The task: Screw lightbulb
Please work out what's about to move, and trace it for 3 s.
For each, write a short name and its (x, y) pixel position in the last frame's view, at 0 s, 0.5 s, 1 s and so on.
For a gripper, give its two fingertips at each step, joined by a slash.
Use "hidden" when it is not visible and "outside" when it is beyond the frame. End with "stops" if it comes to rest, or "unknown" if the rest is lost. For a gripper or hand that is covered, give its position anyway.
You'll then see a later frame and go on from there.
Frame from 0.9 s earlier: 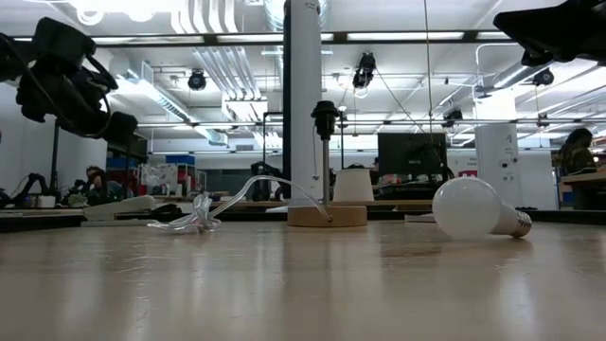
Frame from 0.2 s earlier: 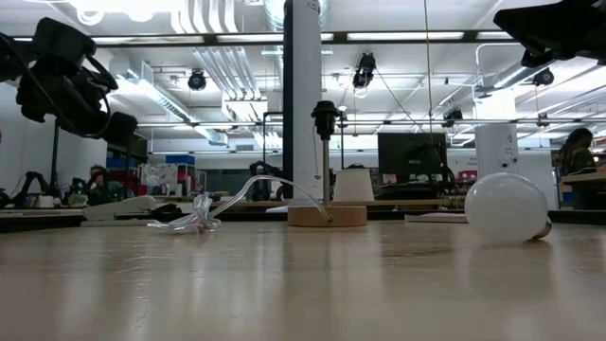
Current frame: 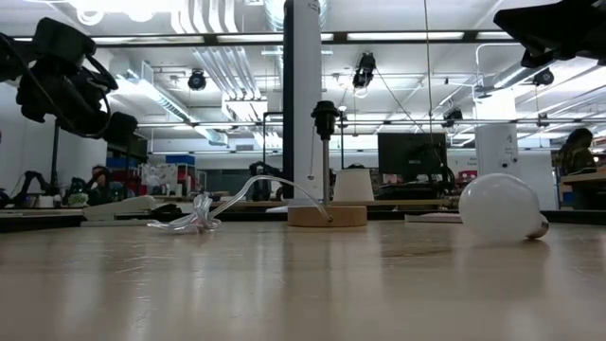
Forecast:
white light bulb: (501, 208) (478, 211) (483, 210) (491, 210) (488, 210) (481, 211) (486, 210)
robot's right gripper: (498, 15)/(496, 16) (480, 76)/(478, 78) (478, 80)/(475, 81) stops

